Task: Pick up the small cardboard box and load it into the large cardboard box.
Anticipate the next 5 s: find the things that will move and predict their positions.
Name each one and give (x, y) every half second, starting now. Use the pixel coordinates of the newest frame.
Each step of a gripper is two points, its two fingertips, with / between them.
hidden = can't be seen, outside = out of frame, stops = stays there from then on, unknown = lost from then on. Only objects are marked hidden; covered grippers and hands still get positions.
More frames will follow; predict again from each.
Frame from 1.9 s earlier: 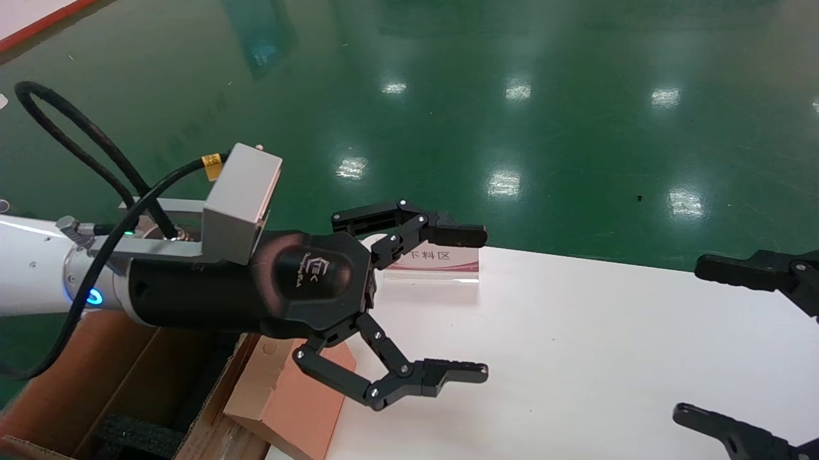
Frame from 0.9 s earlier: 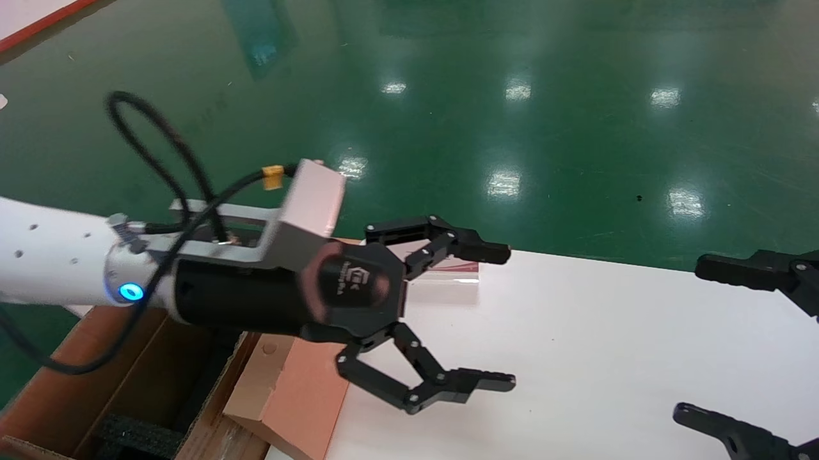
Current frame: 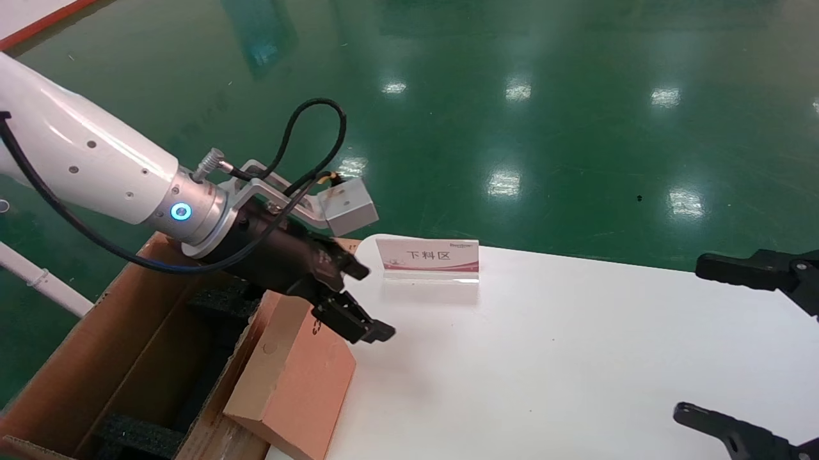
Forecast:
small cardboard box: (292, 374) (292, 374) (292, 374) (292, 374) (291, 374) (291, 374) (288, 374) (282, 381) (316, 263) (171, 132) (97, 273)
robot's left gripper: (393, 336)/(380, 282) (345, 316)/(322, 270) (316, 344)/(291, 299) (301, 372)/(277, 326) (294, 388)/(271, 341) (293, 389)/(271, 342) (293, 386)/(274, 346) (295, 369)/(284, 347) (308, 248)/(301, 236) (196, 148)/(188, 138) (118, 252)/(111, 243)
robot's right gripper: (783, 434)/(794, 293) (783, 434)/(794, 293) (783, 434)/(794, 293) (783, 434)/(794, 293) (783, 434)/(794, 293) (783, 433)/(794, 293) (771, 417)/(782, 300) (753, 381)/(761, 320) (749, 356)/(752, 339) stops

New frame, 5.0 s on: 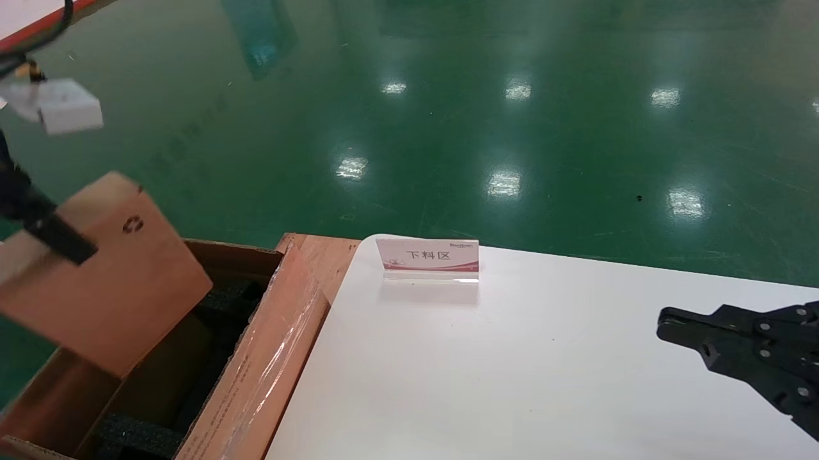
small cardboard box: (97, 273) (105, 317) (102, 321) (100, 325) (97, 328) (107, 337) (108, 342) (113, 342) (132, 354) (183, 387) (183, 387)
robot's left gripper: (118, 252)/(111, 243) (120, 299)/(112, 292) (129, 322)/(121, 316) (116, 323)/(108, 317) (114, 316)/(106, 310) (117, 325)/(109, 320) (117, 332)/(109, 327) (119, 331)/(110, 326) (122, 334)/(104, 322) (154, 312)/(122, 290) (244, 231)/(211, 201)
robot's right gripper: (750, 351)/(750, 343) (750, 364)/(754, 332) (760, 398)/(770, 309) (777, 425)/(788, 296) (783, 434)/(795, 293) stops

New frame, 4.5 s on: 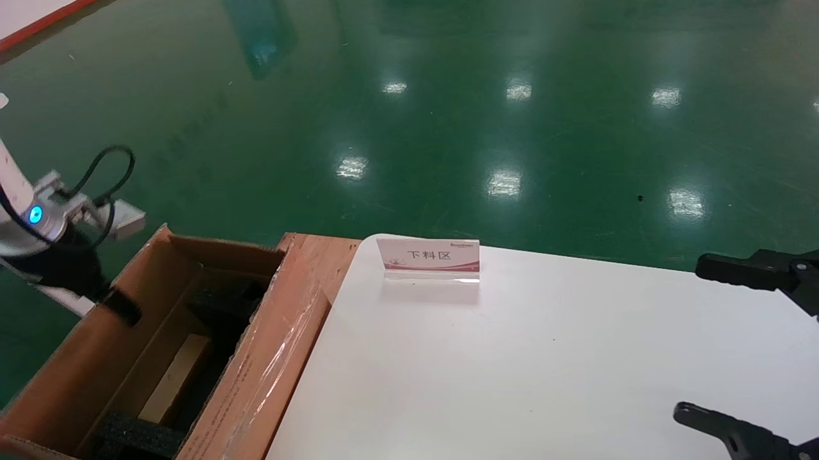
robot's left gripper: (154, 312)/(122, 290) (244, 231)/(211, 201) (324, 231)/(297, 193) (428, 294)/(411, 243) (502, 349)/(494, 276) (519, 381)/(521, 277) (488, 390)/(494, 265) stops

